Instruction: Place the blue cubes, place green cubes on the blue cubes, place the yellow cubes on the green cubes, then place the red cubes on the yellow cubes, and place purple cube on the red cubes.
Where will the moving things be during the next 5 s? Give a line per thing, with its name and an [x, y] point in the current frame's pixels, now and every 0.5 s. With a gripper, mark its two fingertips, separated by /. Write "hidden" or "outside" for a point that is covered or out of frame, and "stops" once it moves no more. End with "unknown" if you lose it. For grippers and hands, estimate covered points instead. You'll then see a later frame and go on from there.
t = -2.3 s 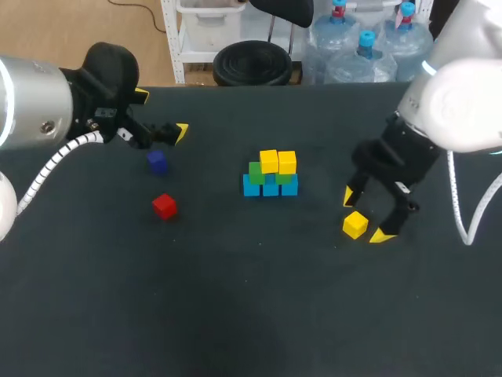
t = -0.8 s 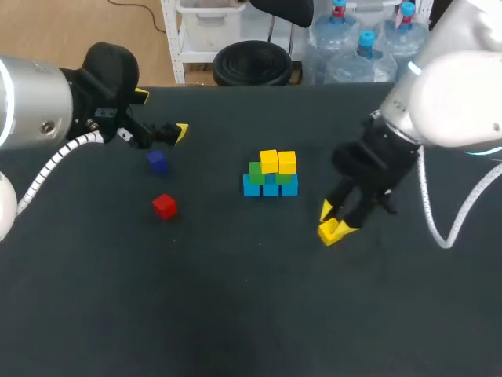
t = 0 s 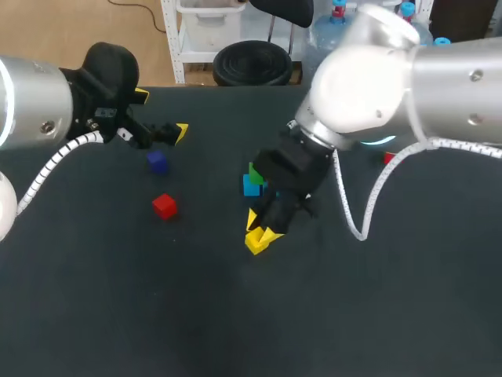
yellow cube: [256, 240] [262, 242] [265, 245] [268, 249] stops
robot's left gripper: [145, 98]/[181, 129] [145, 98]/[181, 129] [145, 99]/[181, 129] [145, 98]/[181, 129] [145, 98]/[181, 129] [145, 98]/[181, 129] [145, 98]/[181, 129] [145, 98]/[181, 129] [169, 128]/[198, 162] [200, 174]/[233, 204] [233, 208]/[266, 237]
robot's right gripper: [261, 241]/[251, 231] [268, 243]/[258, 233] [291, 239]/[260, 213] [333, 215]/[297, 188] [382, 147]/[357, 111] [399, 102]/[395, 63] [395, 101]/[410, 63] [390, 102]/[415, 65] stops

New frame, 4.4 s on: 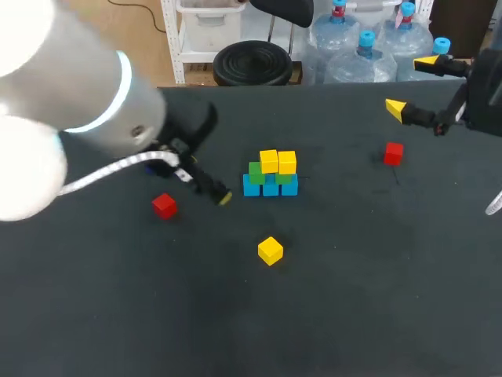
yellow cube: [271, 251] [271, 251] [271, 251] [271, 251] [270, 248] [246, 229] [215, 207] [204, 188] [221, 174] [239, 160] [246, 156]
robot's left gripper: [191, 164]/[222, 196] [228, 206]/[261, 234] [248, 225]/[276, 255] [255, 232]/[283, 261] [252, 237]/[273, 260] [262, 235]/[269, 246] [217, 213]/[219, 227] [204, 172]/[203, 186] [225, 169]/[224, 182] [237, 152]/[237, 163] [241, 151]/[242, 162]

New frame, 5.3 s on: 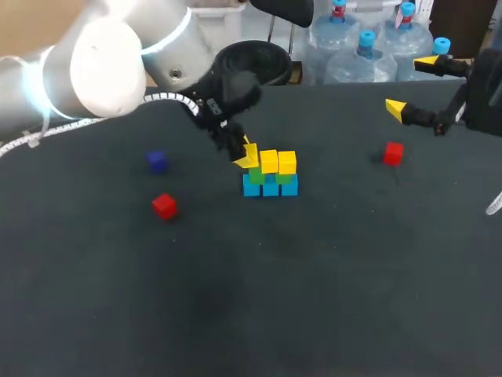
robot's left gripper: [247, 151]/[247, 162] [247, 153]/[248, 164] [250, 155]/[250, 166] [249, 156]/[249, 167] [250, 155]/[250, 173] [249, 147]/[249, 178] [221, 138]/[227, 168] [169, 157]/[191, 186] [145, 190]/[182, 215] [143, 182]/[173, 210] [147, 189]/[172, 216]

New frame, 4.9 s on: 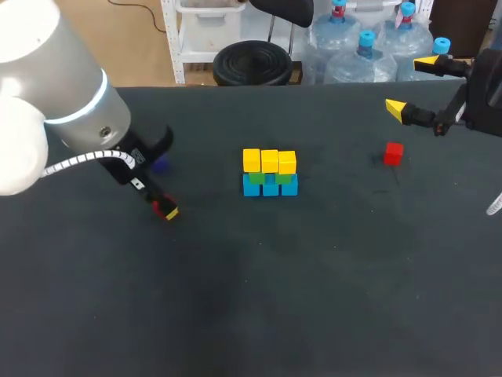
red cube: [165, 207] [165, 207] [163, 206] [186, 180] [208, 154] [231, 134] [256, 141] [258, 143] [259, 145] stops
robot's left gripper: [144, 187]/[170, 214] [154, 191]/[175, 218] [161, 200]/[171, 214] [178, 168]/[182, 180] [197, 124]/[197, 137] [233, 127]/[232, 140] [259, 135]/[258, 147] [265, 140]/[265, 152] [262, 140]/[262, 151] [262, 142]/[262, 154] [261, 140]/[262, 159]

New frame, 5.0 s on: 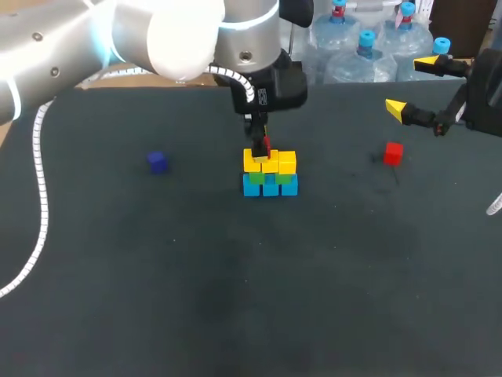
robot's left gripper: [261, 140]/[262, 159] [261, 121]/[263, 155] [221, 90]/[234, 125] [170, 65]/[199, 100] [138, 78]/[179, 110] [132, 81]/[175, 112] stops
robot's right gripper: [389, 102]/[415, 66] [389, 102]/[415, 66] [389, 102]/[415, 66] [389, 102]/[415, 66] [389, 102]/[415, 66] [389, 102]/[415, 66] [359, 130]/[379, 89] [361, 140]/[367, 101] [382, 158]/[372, 123] [393, 170]/[388, 136] [397, 156]/[397, 122]

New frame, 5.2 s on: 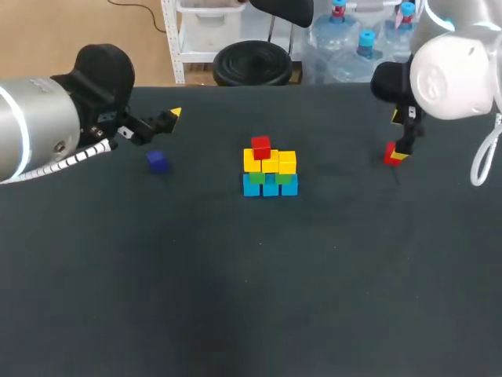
red cube: [393, 154] [393, 154] [393, 154] [390, 148] [374, 134] [346, 130] [316, 130] [297, 128] [296, 126] [307, 126] [310, 129]
robot's right gripper: [397, 157]/[398, 124] [392, 158]/[396, 128] [393, 162]/[396, 134] [392, 156]/[393, 147] [374, 144]/[373, 135] [347, 130]/[346, 120] [316, 141]/[313, 129] [298, 139]/[293, 127] [299, 130]/[297, 118] [307, 135]/[305, 123] [310, 139]/[308, 126]

